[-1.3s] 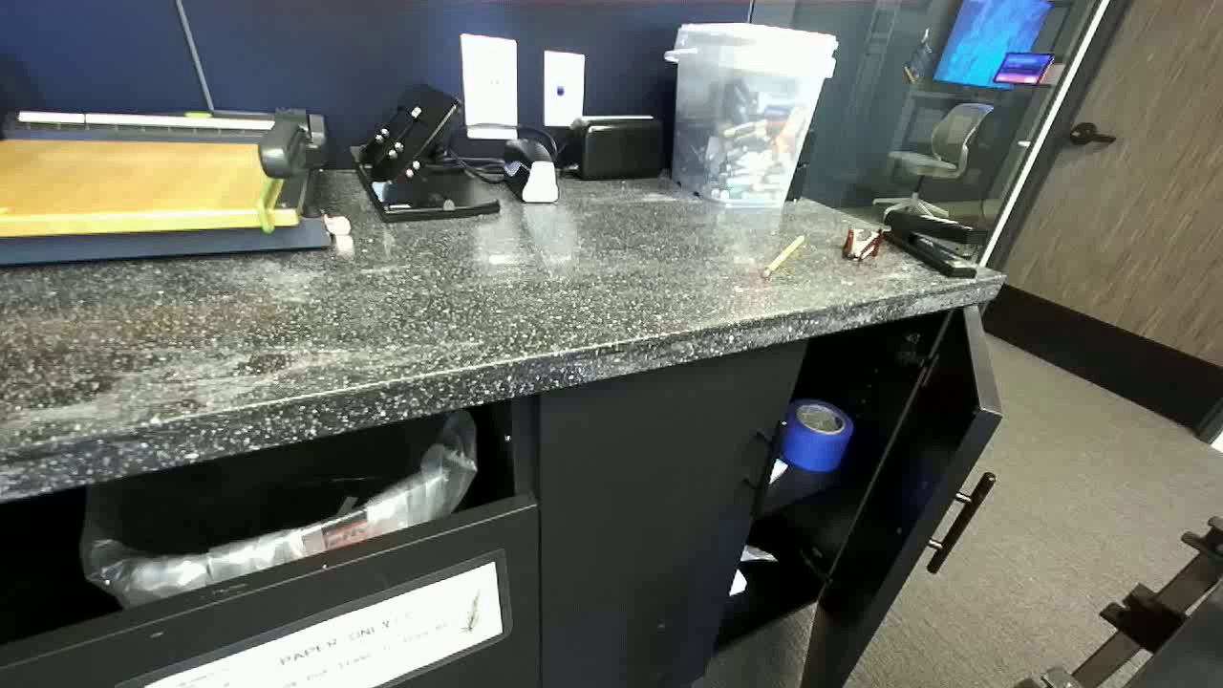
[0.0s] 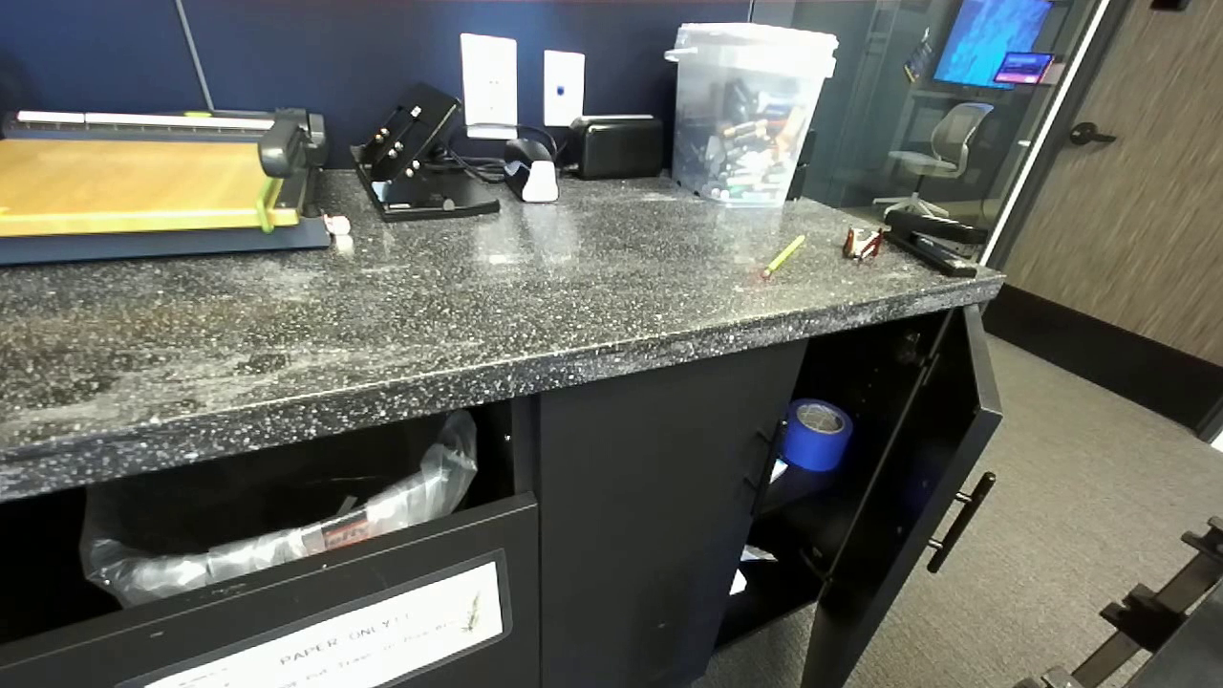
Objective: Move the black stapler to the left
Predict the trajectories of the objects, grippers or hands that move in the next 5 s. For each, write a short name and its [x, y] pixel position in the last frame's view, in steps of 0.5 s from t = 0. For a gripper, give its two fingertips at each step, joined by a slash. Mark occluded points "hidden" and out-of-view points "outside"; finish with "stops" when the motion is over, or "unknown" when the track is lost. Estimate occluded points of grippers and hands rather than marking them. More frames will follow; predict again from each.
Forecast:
black stapler: [931, 243] [931, 243] [931, 243] [930, 243] [929, 243] [925, 229] [917, 201] [839, 179] [715, 161] [647, 224] [621, 278]
gripper: outside/[1171, 15] [1119, 117]/[1035, 108] [1040, 179]/[961, 170] [983, 228]/[912, 219] [949, 263]/[890, 255] [942, 258]/[908, 253] [934, 231]/[903, 226] [896, 150]/[863, 144] [730, 149]/[693, 143] [625, 255]/[585, 253] [629, 282]/[593, 281]

